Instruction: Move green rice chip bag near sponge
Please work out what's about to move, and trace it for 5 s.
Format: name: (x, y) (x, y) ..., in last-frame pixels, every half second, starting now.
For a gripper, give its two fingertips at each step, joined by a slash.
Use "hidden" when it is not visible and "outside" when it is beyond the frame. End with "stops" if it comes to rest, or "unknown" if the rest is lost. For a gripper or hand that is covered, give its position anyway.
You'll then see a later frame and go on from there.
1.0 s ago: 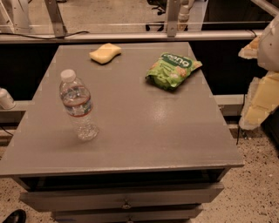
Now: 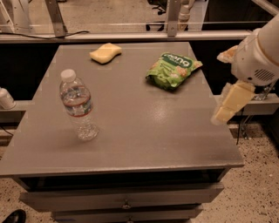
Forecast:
green rice chip bag: (172, 71) (172, 71) (172, 71) (171, 70) (168, 68) (166, 66) (162, 63) (155, 60) (144, 56) (133, 55) (124, 55)
yellow sponge: (105, 53) (105, 53) (105, 53) (105, 53) (105, 53) (105, 53) (105, 53) (105, 53) (105, 53) (102, 54) (92, 55)
robot gripper with yellow fingers: (216, 122)/(218, 57) (189, 106)/(198, 53) (172, 94)/(184, 51) (161, 87)/(175, 51) (157, 82)/(169, 54) (155, 77)/(164, 56) (152, 71)/(158, 54) (145, 65)/(151, 51) (135, 60)/(140, 47) (123, 59)/(129, 46) (114, 59)/(119, 46)

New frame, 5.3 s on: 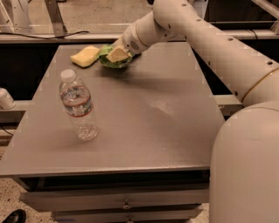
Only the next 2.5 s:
green rice chip bag: (118, 56) (116, 59) (114, 62) (113, 64) stops
robot gripper with yellow fingers: (108, 58)/(113, 46) (106, 64)/(114, 44) (103, 69)/(115, 42) (109, 73)/(122, 39) (131, 73)/(140, 33) (146, 74)/(152, 30)

